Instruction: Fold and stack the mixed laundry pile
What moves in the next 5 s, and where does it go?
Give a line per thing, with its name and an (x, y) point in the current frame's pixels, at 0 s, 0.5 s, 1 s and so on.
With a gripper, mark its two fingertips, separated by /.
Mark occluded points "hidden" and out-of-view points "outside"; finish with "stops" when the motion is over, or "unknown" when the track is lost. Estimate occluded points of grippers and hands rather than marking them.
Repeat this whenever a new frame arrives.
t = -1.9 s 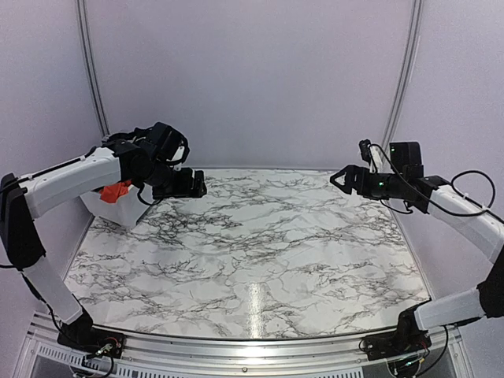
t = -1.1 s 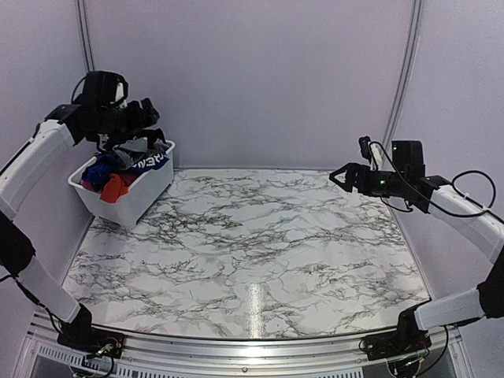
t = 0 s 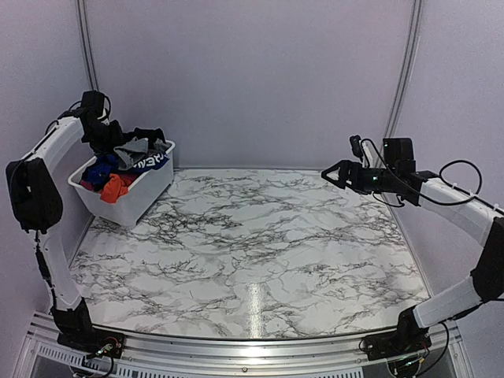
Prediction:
black t-shirt: (134, 140) (131, 135) (124, 101) (198, 99) (289, 156) (286, 203) (276, 237) (280, 249) stops
robot's left gripper: (115, 145)/(123, 141) (112, 119)/(112, 119) (104, 41)/(104, 41) (208, 11)/(208, 10) (260, 22)/(260, 21) (258, 113)/(259, 113) (274, 169)/(299, 186) (191, 209)/(219, 217) (195, 230)/(220, 238) (205, 242)/(218, 247) (231, 197)/(231, 197)
robot's right gripper: (323, 174)/(340, 180) (323, 174)/(340, 180) (321, 169)/(337, 175) (313, 153)/(326, 155) (311, 147)/(324, 146) (327, 153)/(342, 153) (332, 166)/(348, 168) (301, 197)/(317, 194) (296, 209)/(313, 202) (300, 204)/(319, 196) (297, 200)/(316, 189)

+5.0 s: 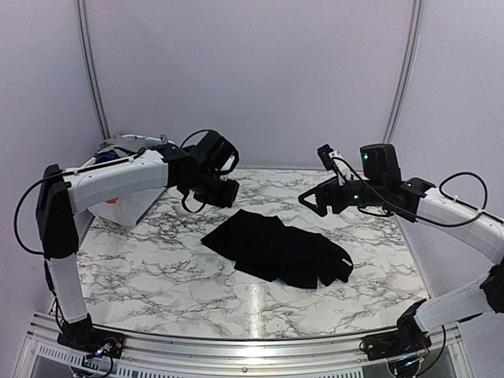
black t-shirt: (280, 249) (280, 249) (280, 249) (285, 249) (288, 244) (286, 239) (302, 227) (307, 215) (307, 200) (305, 193) (276, 196)
robot's left gripper: (230, 202)/(230, 202) (195, 225)/(221, 228) (200, 239)/(221, 243) (223, 241)/(223, 241) (250, 170)/(250, 170) (255, 169)/(255, 169) (219, 151)/(247, 147) (214, 230)/(238, 238) (232, 223)/(251, 238) (259, 208)/(274, 226) (231, 184)/(231, 184)
robot's right gripper: (299, 199)/(318, 189) (289, 207)/(308, 194) (290, 207)/(310, 193) (290, 207)/(310, 191) (258, 218)/(280, 194) (257, 202)/(267, 195) (309, 137)/(309, 137) (324, 120)/(324, 120) (321, 66)/(321, 65) (323, 53)/(323, 53) (314, 14)/(314, 14)

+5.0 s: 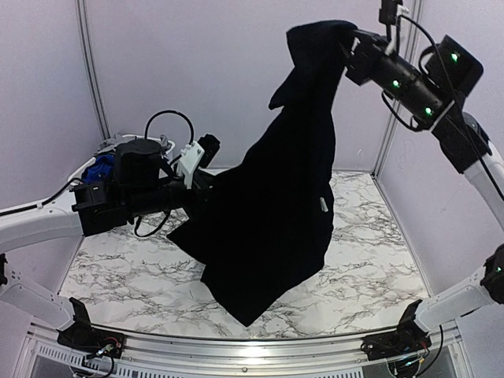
black t-shirt: (273, 196) (276, 230) (278, 263) (276, 263) (271, 257) (286, 269) (272, 277) (272, 278) (272, 278) (271, 266) (272, 195)
robot's left gripper: (229, 186)/(229, 186) (213, 247)/(225, 264) (194, 233)/(212, 239) (217, 245)/(226, 248) (207, 214)/(207, 214) (201, 289)/(205, 297) (180, 235)/(197, 243) (176, 262)/(193, 265) (187, 271)/(199, 271) (199, 248)/(199, 248) (179, 97)/(179, 97)
robot's right gripper: (329, 28)/(330, 28) (352, 172)/(353, 172) (367, 189)/(367, 189) (367, 192)/(367, 192) (359, 193)/(359, 193) (371, 216)/(371, 216) (380, 246)/(380, 246) (384, 246)/(384, 247) (385, 245)/(385, 245) (390, 236)/(390, 236) (406, 124)/(406, 125)

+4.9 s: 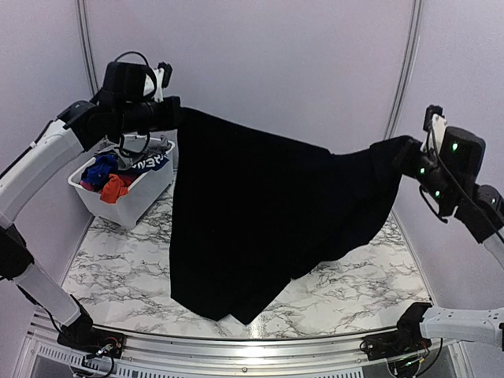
black t-shirt: (265, 203) (322, 135) (300, 131) (292, 180) (284, 230) (282, 245) (282, 245) (282, 243) (276, 243) stops
robot's left gripper: (184, 113)/(184, 113) (158, 38)/(158, 38) (115, 0)/(115, 0) (166, 66)/(166, 66) (181, 140)/(207, 143) (180, 156)/(208, 160) (187, 209)/(213, 215) (182, 214)/(205, 218) (171, 212)/(194, 215) (159, 205)/(187, 204) (155, 248)/(184, 241)
robot's right gripper: (400, 143)/(400, 143) (447, 14)/(448, 14) outside (394, 58)/(394, 58) (337, 142)/(359, 147) (344, 155)/(364, 161) (330, 213)/(348, 220) (321, 203)/(337, 209) (370, 190)/(381, 199) (376, 213)/(388, 224) (372, 268)/(384, 281)

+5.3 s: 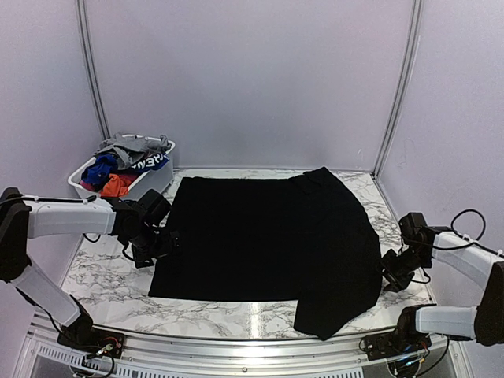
black t-shirt: (276, 243) (276, 243) (276, 243) (276, 243) (277, 244) (278, 244) (278, 241) (276, 235) (275, 228) (275, 225) (274, 223)
robot's left gripper: (153, 263)/(181, 254) (148, 272)/(173, 260) (145, 279)/(168, 266) (144, 285)/(160, 275) (145, 291)/(155, 286) (148, 294)/(151, 293) (151, 286)/(151, 286) (155, 251)/(155, 251) (153, 239)/(153, 239) (156, 237)/(156, 237) (157, 233)/(157, 233)
robot's right gripper: (372, 275)/(383, 287) (374, 284)/(382, 292) (372, 286)/(378, 293) (374, 293)/(375, 293) (377, 291)/(377, 292) (377, 292)/(377, 292) (380, 282)/(380, 282) (376, 265)/(376, 265) (365, 239)/(365, 239) (363, 234)/(363, 234) (362, 229)/(363, 229)

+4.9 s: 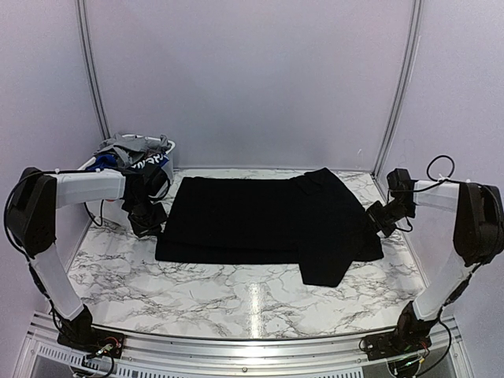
robot's left gripper: (157, 234)/(157, 234) (153, 234)/(167, 228) (162, 239)/(181, 234) (225, 257)/(243, 255) (289, 279)/(304, 278) (308, 282)/(314, 282) (297, 253)/(302, 253) (257, 227)/(273, 224) (236, 224)/(255, 219) (222, 227)/(242, 222) (220, 225)/(240, 221)
robot's right gripper: (363, 230)/(363, 230) (361, 222)/(366, 229) (360, 221)/(370, 233) (342, 261)/(352, 273) (339, 258)/(347, 268) (342, 260)/(344, 262) (339, 229)/(339, 229) (327, 214)/(327, 214) (327, 189)/(332, 199) (321, 210)/(328, 220) (299, 203)/(306, 213)

